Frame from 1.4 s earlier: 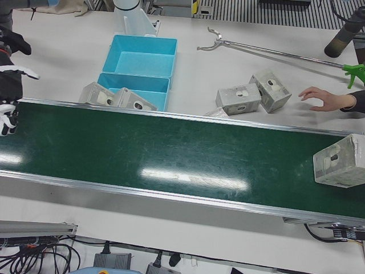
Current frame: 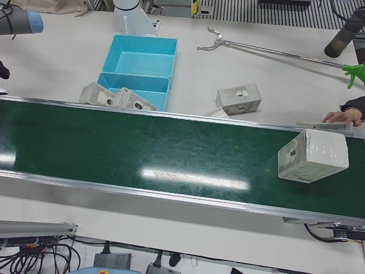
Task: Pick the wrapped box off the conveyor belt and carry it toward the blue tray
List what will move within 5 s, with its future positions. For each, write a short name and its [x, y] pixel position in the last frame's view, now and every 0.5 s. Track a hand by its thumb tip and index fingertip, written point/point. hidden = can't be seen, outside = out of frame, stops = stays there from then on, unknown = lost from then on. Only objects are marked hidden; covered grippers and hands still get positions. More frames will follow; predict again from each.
large wrapped white box: [313, 156] [298, 154] [283, 153] [268, 151] [253, 149] [238, 147] [223, 145] [208, 143] [192, 142] [177, 140] [163, 139]
wrapped white box: [324, 130] [327, 125] [331, 120] [333, 120] [334, 123] [338, 122] [341, 121] [343, 121] [346, 120] [347, 119] [342, 118]
black and white robot hand: [8, 92]/[0, 131] outside outside outside outside outside [17, 90]/[1, 143] [23, 91]/[4, 143] [28, 92]/[8, 144] stops
human hand on the left: [331, 123]/[323, 121] [327, 121]/[319, 119] [322, 118]/[315, 117] [322, 117]/[315, 115] [325, 115]/[318, 114] [324, 115]/[319, 117] stops

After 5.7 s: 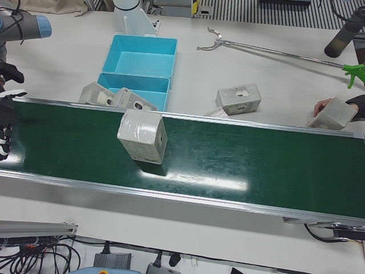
large wrapped white box: [143, 136] [130, 135] [116, 133] [104, 132] [91, 130] [78, 129] [66, 127] [53, 126] [42, 125] [32, 123] [24, 121]
wrapped white box: [332, 116] [337, 117] [341, 117] [338, 118] [333, 120] [333, 120] [337, 119] [341, 118] [341, 117] [338, 117] [334, 118]
black and white robot hand: [27, 93]/[7, 144] [27, 93]/[7, 144] [26, 94]/[6, 144] [26, 94]/[6, 144] [26, 94]/[6, 144] [26, 94]/[7, 144] [27, 94]/[7, 143] [26, 95]/[8, 142] [24, 97]/[10, 141] [22, 98]/[12, 139] [19, 100]/[15, 137]

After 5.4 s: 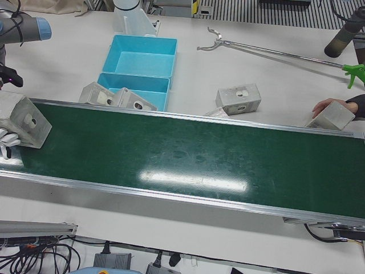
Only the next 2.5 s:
large wrapped white box: [16, 120] [33, 92] [51, 64] [73, 53] [95, 42] [118, 31]
wrapped white box: [330, 118] [335, 118] [340, 118] [344, 118] [348, 119] [352, 119]
black and white robot hand: [17, 100]/[17, 136] [22, 76]/[21, 100] [27, 51]/[26, 64] [51, 40]/[52, 57] [75, 30]/[78, 51] [100, 19]/[104, 44]
human hand on the left: [321, 113]/[313, 117] [322, 113]/[313, 114] [323, 113]/[314, 111] [324, 113]/[316, 113] [326, 112]/[319, 114] [327, 112]/[322, 116]

